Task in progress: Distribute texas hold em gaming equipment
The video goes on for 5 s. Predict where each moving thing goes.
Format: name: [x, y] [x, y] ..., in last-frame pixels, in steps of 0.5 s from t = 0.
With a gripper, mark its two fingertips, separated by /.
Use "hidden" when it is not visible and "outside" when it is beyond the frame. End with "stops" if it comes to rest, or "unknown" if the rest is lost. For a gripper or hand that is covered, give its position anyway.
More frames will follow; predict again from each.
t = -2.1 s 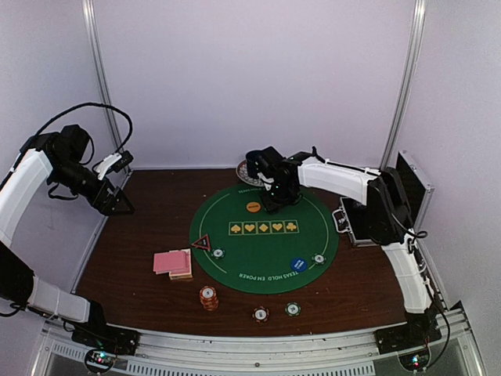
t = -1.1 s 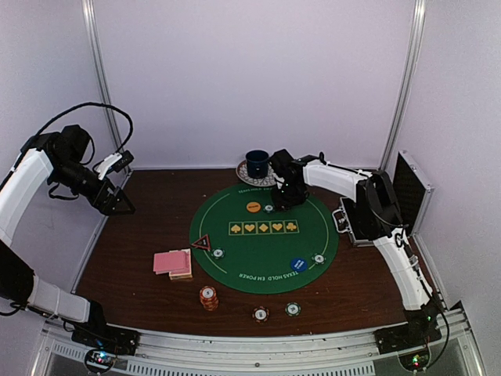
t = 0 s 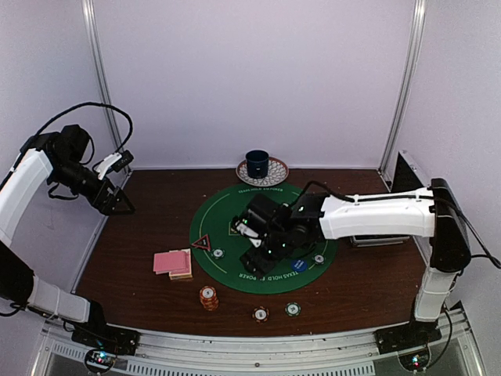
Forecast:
black poker chip stack: [261, 313] hidden hidden hidden hidden hidden hidden hidden [226, 266] stops
robot's right gripper: [248, 267]/[268, 249] [254, 316]/[270, 292] [255, 323]/[267, 304] [257, 321]/[265, 308] [255, 315]/[262, 303] [237, 273]/[246, 262] [227, 270]/[236, 261] [222, 271]/[233, 259] [229, 272]/[245, 257] [252, 319]/[266, 297] [256, 323]/[265, 305]

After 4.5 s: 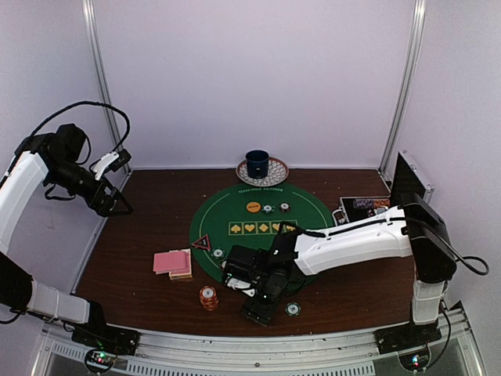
robot's right gripper: [252, 319]/[266, 297] [256, 323]/[265, 305] [258, 321]/[264, 310] [261, 307]/[267, 296] [281, 278]/[289, 269] [282, 281]/[291, 272] [267, 271]/[283, 256] [202, 293]/[219, 269] [202, 304]/[215, 281] [203, 307]/[214, 288] [204, 305]/[213, 290]

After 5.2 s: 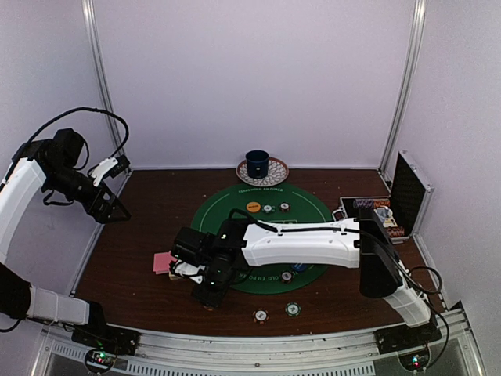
robot's right gripper: [204, 304]/[212, 291] [204, 303]/[211, 291] [204, 294]/[211, 282] [222, 236]/[232, 227] [267, 203]/[277, 198] [296, 206]/[306, 203] [295, 208]/[305, 205] [293, 209]/[307, 205] [284, 198]/[301, 192] [204, 281]/[222, 257] [200, 305]/[214, 280]

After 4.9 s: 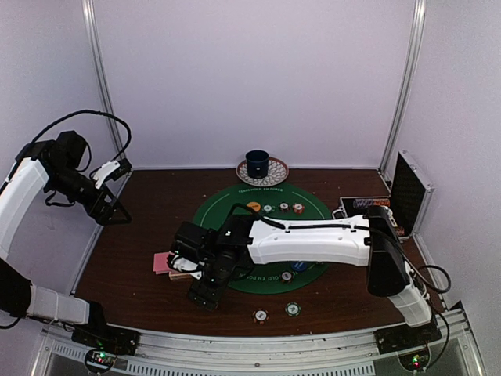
robot's right gripper: [199, 304]/[213, 278] [203, 307]/[215, 283] [204, 305]/[215, 284] [203, 303]/[213, 285] [203, 302]/[212, 286] [204, 298]/[211, 287] [202, 283]/[209, 272] [229, 232]/[239, 225] [232, 244]/[241, 237] [228, 244]/[237, 238] [224, 243]/[233, 238]

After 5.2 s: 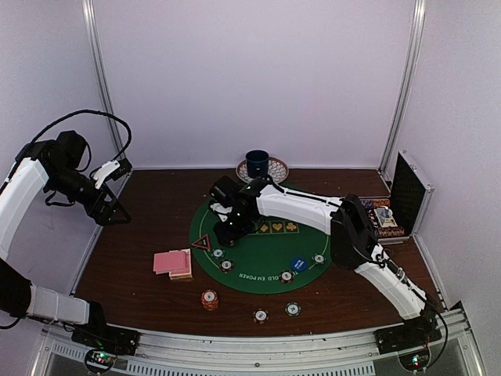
robot's left gripper: [118, 204]/[130, 220] [118, 204]/[130, 220] [118, 205]/[130, 221] [117, 204]/[129, 221] [117, 204]/[129, 221] [117, 204]/[129, 221] [117, 204]/[129, 221] [117, 205]/[129, 222] [123, 214]/[132, 232] [130, 227]/[138, 246] [138, 240]/[144, 260]
robot's right gripper: [221, 244]/[234, 236] [218, 240]/[236, 227] [193, 302]/[209, 274] [202, 305]/[216, 280] [205, 304]/[215, 286] [206, 306]/[215, 288] [207, 302]/[213, 291] [216, 280]/[224, 269] [263, 278]/[271, 269] stops

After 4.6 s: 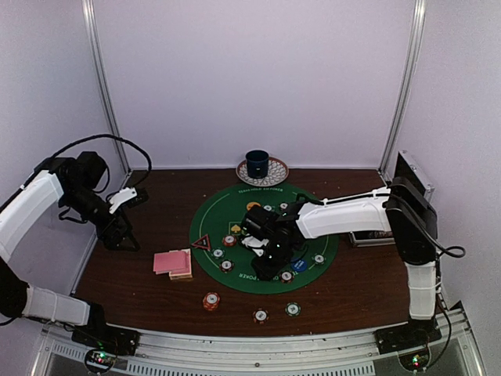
robot's left gripper: [131, 229]/[139, 249] [140, 240]/[146, 260] [146, 245]/[151, 266] [156, 249]/[158, 274] [161, 246]/[160, 273] [162, 250]/[160, 276] [165, 250]/[163, 277] [167, 252]/[164, 279] [167, 257]/[166, 272] stops
robot's right gripper: [261, 277]/[270, 269] [264, 277]/[273, 269] [265, 278]/[284, 261] [254, 247]/[281, 230] [254, 245]/[282, 229] [254, 246]/[282, 230] [254, 245]/[282, 230] [256, 245]/[284, 230] [258, 246]/[286, 231] [254, 245]/[282, 232] [233, 243]/[260, 239]

